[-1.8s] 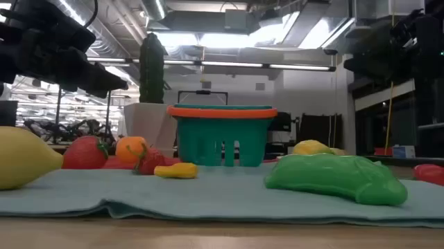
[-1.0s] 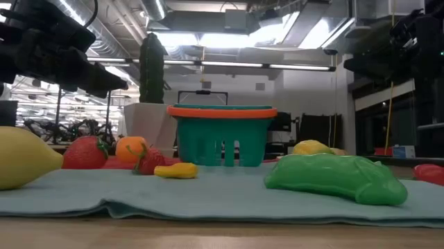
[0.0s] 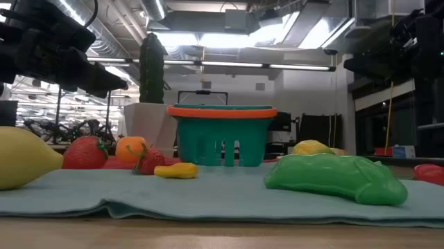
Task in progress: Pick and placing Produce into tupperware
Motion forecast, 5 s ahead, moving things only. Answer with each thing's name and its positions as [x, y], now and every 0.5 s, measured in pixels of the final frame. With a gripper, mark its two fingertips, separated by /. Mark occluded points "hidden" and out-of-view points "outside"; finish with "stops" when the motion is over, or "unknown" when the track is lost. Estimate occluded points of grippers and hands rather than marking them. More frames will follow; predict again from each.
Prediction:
robot's left gripper: [125, 84]/[120, 81] [125, 84]/[120, 81] [125, 84]/[120, 81] [125, 84]/[120, 81] [125, 84]/[120, 81] [126, 83]/[120, 83] [126, 83]/[120, 82] [128, 76]/[122, 74] [130, 66]/[125, 63] [136, 69]/[133, 65] [141, 63]/[141, 62]

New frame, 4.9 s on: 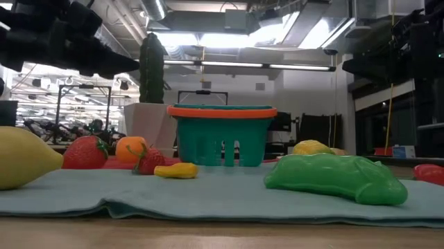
robot's left gripper: [140, 65]/[139, 64] [144, 60]/[144, 60] [144, 61]/[144, 60] [144, 74]/[143, 71] [145, 67]/[142, 64] [147, 63]/[142, 60] [152, 89]/[146, 89] [139, 109]/[134, 113] [140, 110]/[135, 113] [139, 112]/[134, 114] [136, 127]/[133, 129]

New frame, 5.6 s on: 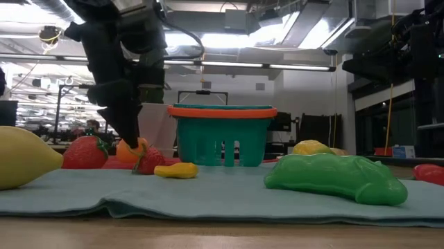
robot's left gripper: [136, 147]/[133, 151] [136, 150]/[133, 154] [135, 151]/[133, 154] [135, 148]/[133, 151] [134, 147]/[131, 149] [135, 146]/[132, 148] [136, 145]/[133, 148] [135, 146]/[131, 149] [131, 149]/[127, 153] [137, 150]/[133, 153] [137, 156]/[135, 160]

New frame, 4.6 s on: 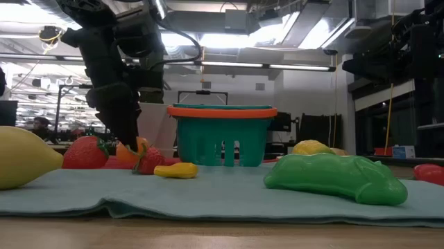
small orange fruit: [132, 151] [136, 151] [131, 145] [133, 127] [141, 96] [142, 69] [143, 71] [146, 67] [168, 66] [194, 71] [202, 81]
robot's left gripper: [139, 149]/[136, 152] [137, 156]/[134, 160] [131, 153]/[128, 156] [139, 131]/[138, 131] [146, 90]/[144, 86] [148, 72]/[143, 63] [148, 74]/[146, 67] [150, 70]/[149, 62] [171, 71]/[172, 66] [200, 74]/[200, 69] [207, 84]/[207, 81]

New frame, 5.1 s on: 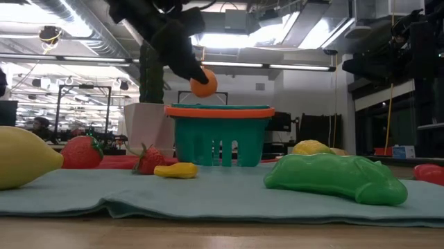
small orange fruit: [203, 83] [211, 86] [218, 90] [223, 113] [226, 129] [227, 130] [227, 139] [228, 148] [228, 151] stops
robot's left gripper: [207, 86]/[206, 83] [214, 88]/[213, 86] [221, 94]/[220, 92] [229, 117]/[228, 117] [231, 129]/[230, 130] [233, 131]/[232, 134] [231, 140]/[229, 144] [231, 139]/[230, 146] [234, 123]/[233, 127] [216, 87]/[214, 86] [175, 79]/[175, 74]

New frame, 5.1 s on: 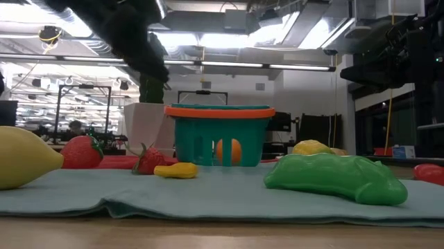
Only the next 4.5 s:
robot's left gripper: [167, 81]/[166, 76] [139, 97]/[136, 92] [104, 107]/[112, 106] [89, 114]/[101, 116] [79, 120]/[95, 122] [86, 129]/[101, 132] [84, 139]/[96, 143] [83, 145]/[93, 151] [78, 153]/[87, 160] [80, 155]/[88, 161]

